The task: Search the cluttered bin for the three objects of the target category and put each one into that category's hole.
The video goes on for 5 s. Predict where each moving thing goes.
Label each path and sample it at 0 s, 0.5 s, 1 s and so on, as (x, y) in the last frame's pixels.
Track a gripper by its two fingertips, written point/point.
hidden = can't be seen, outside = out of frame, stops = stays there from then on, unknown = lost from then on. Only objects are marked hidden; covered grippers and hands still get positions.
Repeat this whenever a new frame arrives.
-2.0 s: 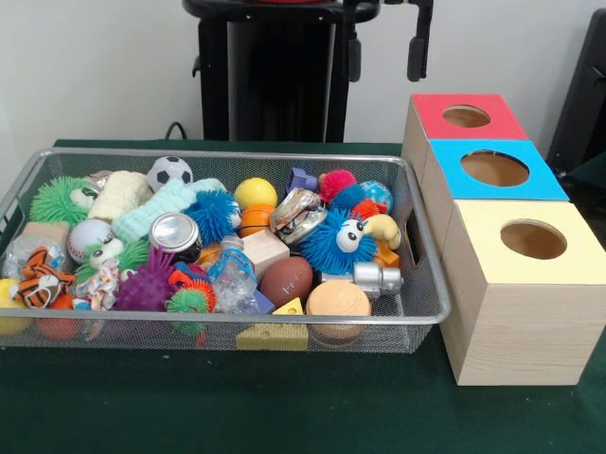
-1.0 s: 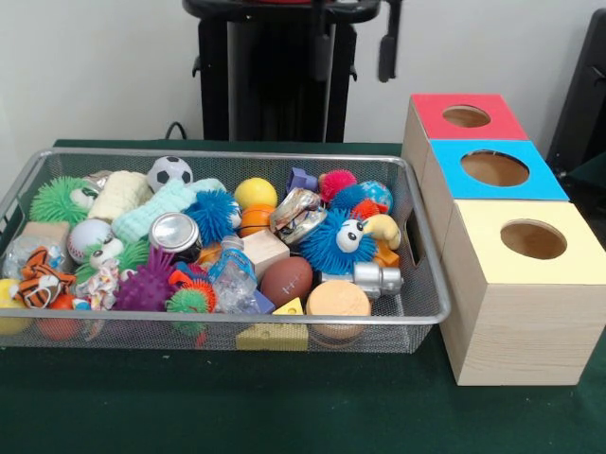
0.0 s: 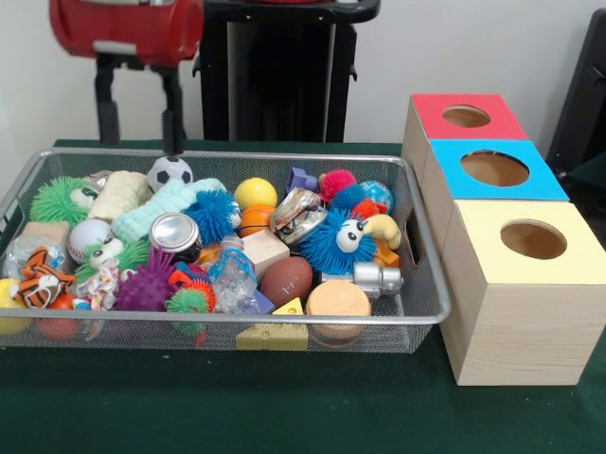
gripper: (153, 154)/(107, 148) (141, 202)/(96, 196) (159, 216)/(114, 210) (151, 217)/(106, 211) (140, 226)/(96, 219) (147, 236)/(104, 230) (132, 252)/(89, 245) (79, 248)/(34, 242) (83, 259)/(37, 254) (160, 274)/(113, 272) (192, 289)/(146, 288)

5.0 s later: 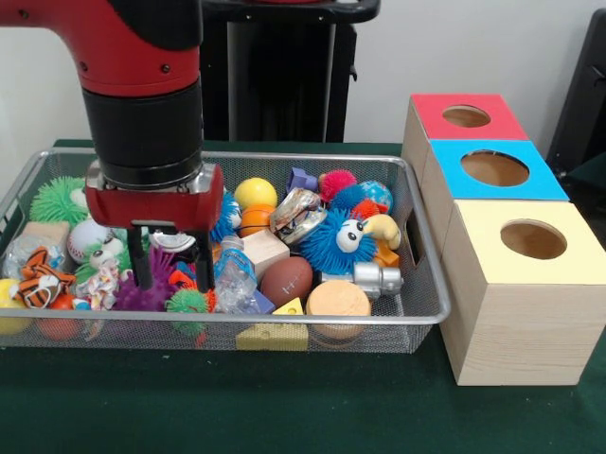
gripper: (191, 288)/(145, 287) (173, 277)/(127, 275) (132, 235)/(86, 232) (143, 224)/(96, 222) (167, 227)/(121, 225) (133, 210)/(91, 207) (101, 209)/(60, 205) (145, 231)/(103, 228) (193, 245)/(152, 243) (181, 256)/(141, 254) (160, 254)/(121, 251)

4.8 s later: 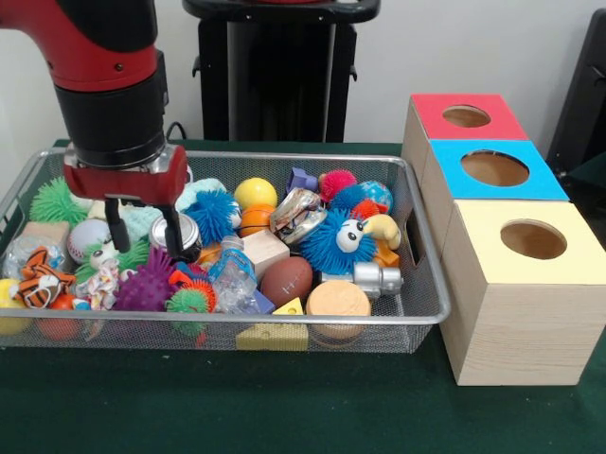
gripper: (164, 255)/(125, 252) (156, 252)/(117, 249) (155, 252)/(116, 249) (123, 236)/(85, 232) (90, 228)/(52, 223) (105, 238)/(67, 234) (128, 258)/(90, 254) (129, 285)/(92, 281) (92, 279)/(55, 273) (62, 263)/(24, 256) (68, 260)/(30, 254)

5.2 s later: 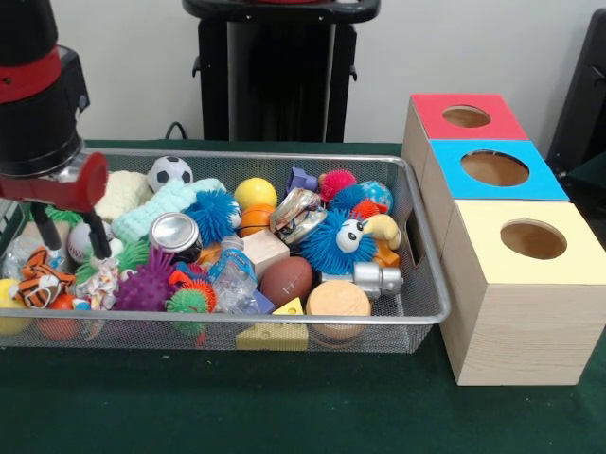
gripper: (93, 255)/(56, 250) (117, 251)/(81, 247) (136, 265)/(101, 262) (146, 271)/(112, 267) (123, 264)/(88, 260) (101, 262)/(66, 257) (95, 263)/(59, 258) (91, 286)/(56, 281) (99, 293)/(65, 288) (128, 271)/(94, 267) (135, 277)/(102, 274)

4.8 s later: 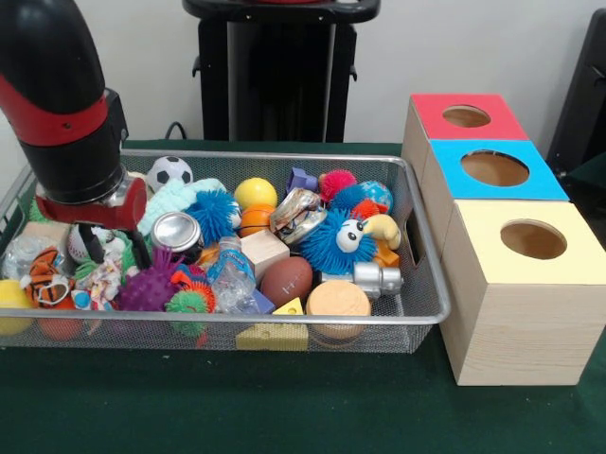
purple spiky toy: (148, 290) (144, 296) (142, 299) (140, 297) (138, 296) (138, 296) (143, 289) (145, 286) (146, 281) (141, 250) (139, 228)
colorful crumpled wrapper: (98, 291) (98, 295) (95, 299) (92, 302) (91, 304) (91, 305) (92, 280) (92, 273) (95, 259) (90, 217) (85, 190)
green spiky toy with eyes: (113, 259) (114, 264) (113, 267) (111, 268) (110, 268) (110, 269) (120, 263) (123, 262) (125, 258) (122, 236) (120, 219)
gripper: (133, 266)/(100, 263) (134, 287)/(101, 283) (129, 299)/(97, 295) (118, 299)/(97, 296) (106, 302)/(106, 302) (106, 302)/(106, 302) (115, 270)/(115, 270) (119, 263)/(119, 263) (123, 253)/(123, 253) (120, 213)/(120, 213) (112, 187)/(112, 187)

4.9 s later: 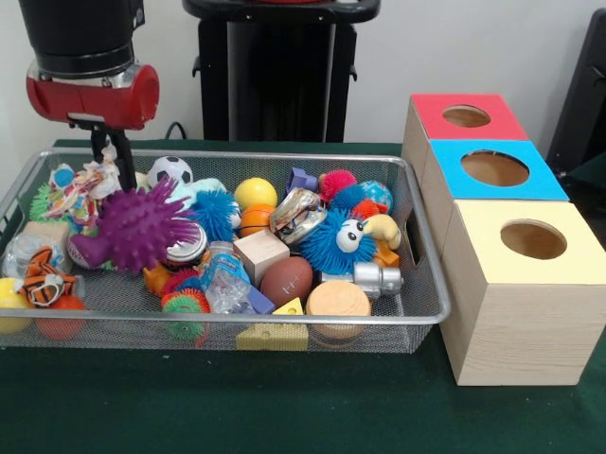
purple spiky toy: (138, 229) (144, 226) (151, 233) (168, 227) (181, 222) (176, 221) (172, 217) (187, 209) (229, 195) (244, 187) (244, 213)
colorful crumpled wrapper: (84, 190) (89, 188) (96, 195) (120, 189) (139, 184) (133, 183) (129, 178) (148, 168) (189, 157) (205, 149) (161, 196)
green spiky toy with eyes: (119, 219) (124, 218) (130, 225) (140, 221) (148, 218) (145, 217) (144, 214) (160, 206) (201, 195) (217, 189) (186, 211)
crushed soda can: (184, 244) (184, 244) (185, 244) (188, 243) (191, 242) (191, 242) (193, 241) (201, 239) (219, 234) (227, 231) (212, 236)
gripper: (112, 191)/(112, 191) (116, 187)/(116, 187) (122, 194)/(122, 194) (150, 189)/(150, 189) (165, 183)/(165, 183) (159, 182)/(159, 182) (153, 180)/(153, 180) (167, 171)/(167, 171) (224, 152)/(223, 152) (230, 147)/(230, 147) (223, 147)/(215, 146)

